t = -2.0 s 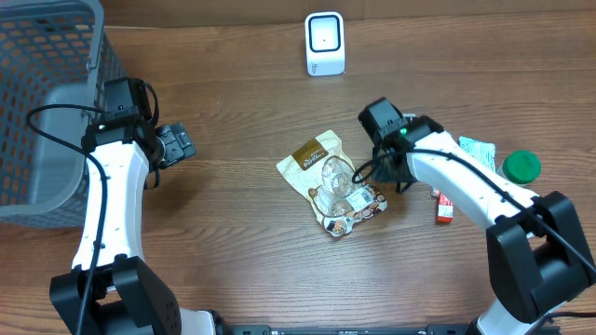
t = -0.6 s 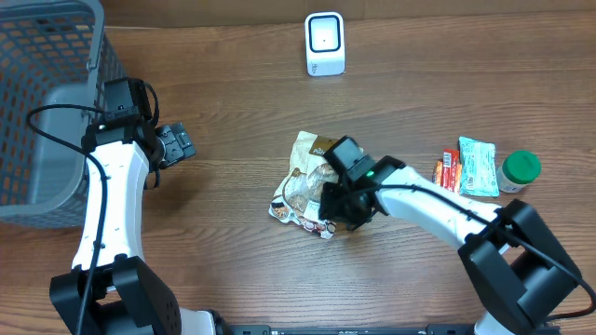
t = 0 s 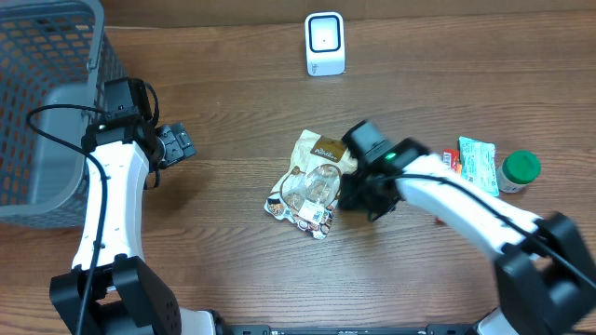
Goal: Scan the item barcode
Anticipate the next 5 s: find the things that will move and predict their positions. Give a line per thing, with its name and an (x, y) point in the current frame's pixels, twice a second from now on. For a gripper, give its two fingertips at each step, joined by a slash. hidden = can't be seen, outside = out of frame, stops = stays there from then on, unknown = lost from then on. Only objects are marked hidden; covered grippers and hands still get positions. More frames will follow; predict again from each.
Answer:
beige snack pouch: (315, 183) (315, 183) (315, 183) (315, 183) (315, 183) (315, 183) (315, 182) (315, 179) (315, 177) (314, 175) (313, 171)
robot's left gripper: (141, 170)/(183, 149) (139, 162)/(181, 140) (160, 141)/(197, 117) (221, 157)/(234, 148) (282, 207)/(282, 207) (282, 201)/(282, 201) (284, 215)/(284, 215) (287, 214)/(287, 214) stops
robot's right gripper: (341, 206)/(359, 207) (420, 156)/(446, 168) (466, 151)/(502, 175) (404, 152)/(441, 166) (339, 162)/(373, 160) (328, 149)/(362, 142) (329, 148)/(364, 140) (324, 161)/(356, 155) (312, 177)/(334, 174) (304, 187)/(322, 185) (304, 186)/(319, 184)

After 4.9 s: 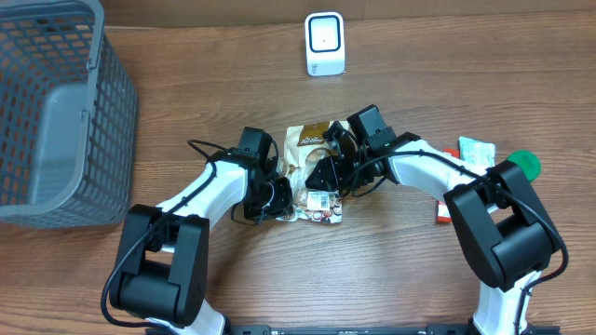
beige snack pouch: (314, 172) (311, 168) (306, 159) (302, 149) (297, 143) (291, 149) (292, 148) (286, 132) (275, 107) (275, 67) (303, 60)
robot's left gripper: (288, 214)/(289, 213) (288, 214)/(289, 213) (284, 220)/(285, 220) (260, 168)/(266, 167) (243, 162)/(276, 157) (271, 134)/(287, 140) (288, 134)/(300, 141) (298, 136)/(299, 136) (291, 122)/(291, 122) (289, 66)/(289, 66) (308, 68)/(308, 68)
robot's right gripper: (305, 187)/(319, 185) (306, 180)/(317, 178) (312, 178)/(321, 176) (310, 156)/(315, 154) (308, 150)/(310, 148) (306, 158)/(308, 155) (306, 159)/(307, 157) (307, 158)/(309, 154) (342, 138)/(356, 137) (424, 132)/(451, 145) (506, 139)/(535, 166)

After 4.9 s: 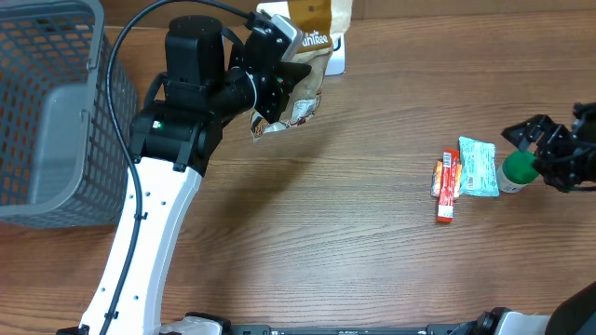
beige snack pouch: (300, 61) (315, 54) hidden (329, 24) (336, 26) (338, 32) (340, 32) (342, 33) (343, 30) (347, 20) (364, 23)
robot's left gripper: (305, 67)/(305, 67) (319, 63)/(319, 63) (347, 8)/(347, 8) outside (344, 16)/(344, 16) (347, 29)/(347, 29) (348, 45)/(348, 45) (351, 30)/(351, 30) (352, 21)/(352, 21) (353, 9)/(353, 9) (370, 12)/(370, 13)
robot's right gripper: (500, 137)/(528, 164) (511, 142)/(543, 170) stops

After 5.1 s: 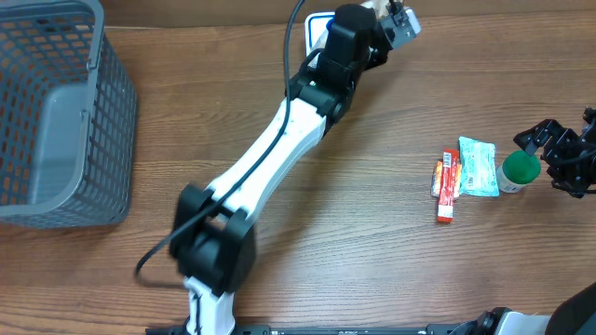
beige snack pouch: (366, 23) (377, 79) (388, 146) (399, 177) (397, 177) (395, 178) (393, 181) (392, 182) (397, 183) (404, 183) (407, 184)
robot's left gripper: (372, 16)/(372, 16) (359, 100)/(359, 100) (396, 143)/(396, 143) (389, 175)/(420, 175) (381, 164)/(423, 165) (375, 170)/(417, 178) (343, 170)/(375, 180) (352, 174)/(352, 174) (345, 188)/(346, 188) (366, 195)/(367, 195) (371, 202)/(371, 202)

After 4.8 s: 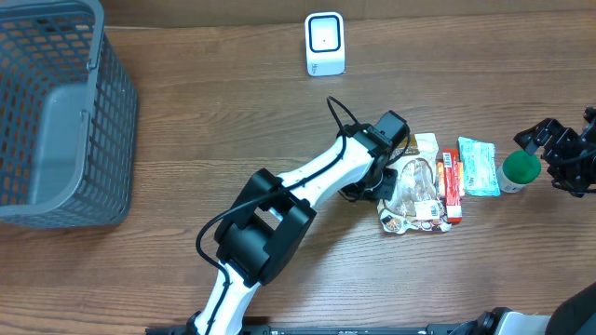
robot's left gripper: (376, 199)/(377, 199) (353, 180)/(353, 180) (278, 149)/(279, 149) (230, 152)/(273, 144) stops
robot's right gripper: (512, 142)/(544, 170) (512, 142)/(544, 170) (512, 142)/(544, 170) (512, 142)/(544, 170) (512, 142)/(544, 170) (508, 142)/(541, 168) (466, 131)/(507, 142) (453, 154)/(500, 145) (466, 191)/(518, 173) (464, 220)/(518, 193) (476, 211)/(543, 178)

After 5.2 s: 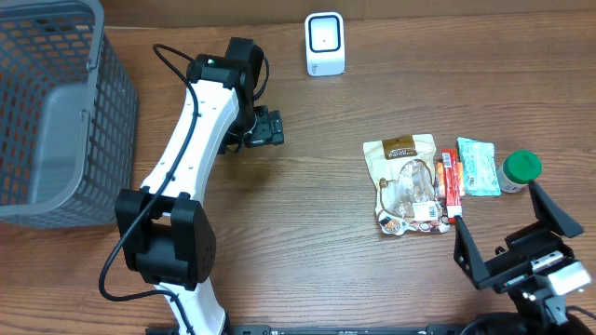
robot's left gripper: (229, 152)/(274, 144) (229, 152)/(274, 144) (229, 152)/(274, 144) (229, 152)/(274, 144) (229, 152)/(274, 144) (229, 151)/(274, 143) (180, 142)/(239, 130) (96, 247)/(167, 242) (105, 318)/(169, 305) (126, 192)/(189, 198) (166, 182)/(212, 183)
robot's right gripper: (470, 208)/(539, 177) (459, 194)/(520, 173) (440, 194)/(490, 185) stops

